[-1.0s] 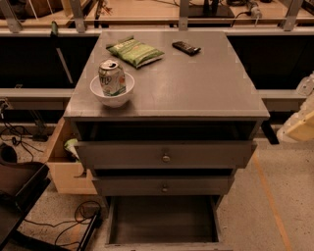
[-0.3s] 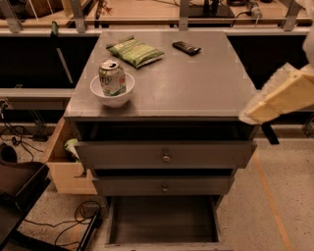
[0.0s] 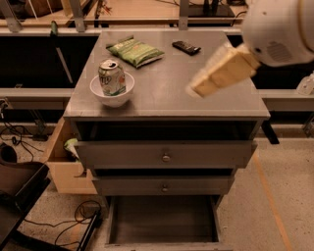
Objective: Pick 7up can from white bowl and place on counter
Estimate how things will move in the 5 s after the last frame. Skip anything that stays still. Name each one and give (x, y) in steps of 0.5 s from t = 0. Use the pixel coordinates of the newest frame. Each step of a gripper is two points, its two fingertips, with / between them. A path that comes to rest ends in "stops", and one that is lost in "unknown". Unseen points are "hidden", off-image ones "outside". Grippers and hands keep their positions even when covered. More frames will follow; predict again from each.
7up can: (112, 79) (112, 79) (112, 79) (112, 79) (112, 79) (112, 79) (112, 79) (112, 79) (112, 79) (111, 79) (109, 62)
robot gripper with yellow fingers: (189, 90)/(248, 2) (125, 63)/(178, 5) (86, 57)/(142, 11) (82, 60)/(137, 16) (78, 62)/(132, 21) (83, 70)/(133, 32) (87, 78)/(134, 43) (91, 82)/(130, 53) (94, 79)/(116, 62) (94, 78)/(114, 63) (92, 58)/(112, 43)

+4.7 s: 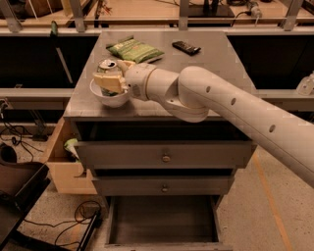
7up can: (110, 79) (108, 53) (106, 27) (132, 28) (158, 29) (176, 35) (178, 51) (181, 67) (181, 73) (181, 74) (182, 77)
robot gripper with yellow fingers: (95, 77)/(113, 63) (91, 48)/(111, 34) (86, 19)/(109, 5) (113, 20)/(135, 6) (140, 21)/(161, 8) (160, 27)/(180, 15) (164, 43)/(183, 33) (168, 59)/(186, 50) (168, 64)/(187, 56) (164, 66)/(190, 55) (154, 72)/(203, 54)

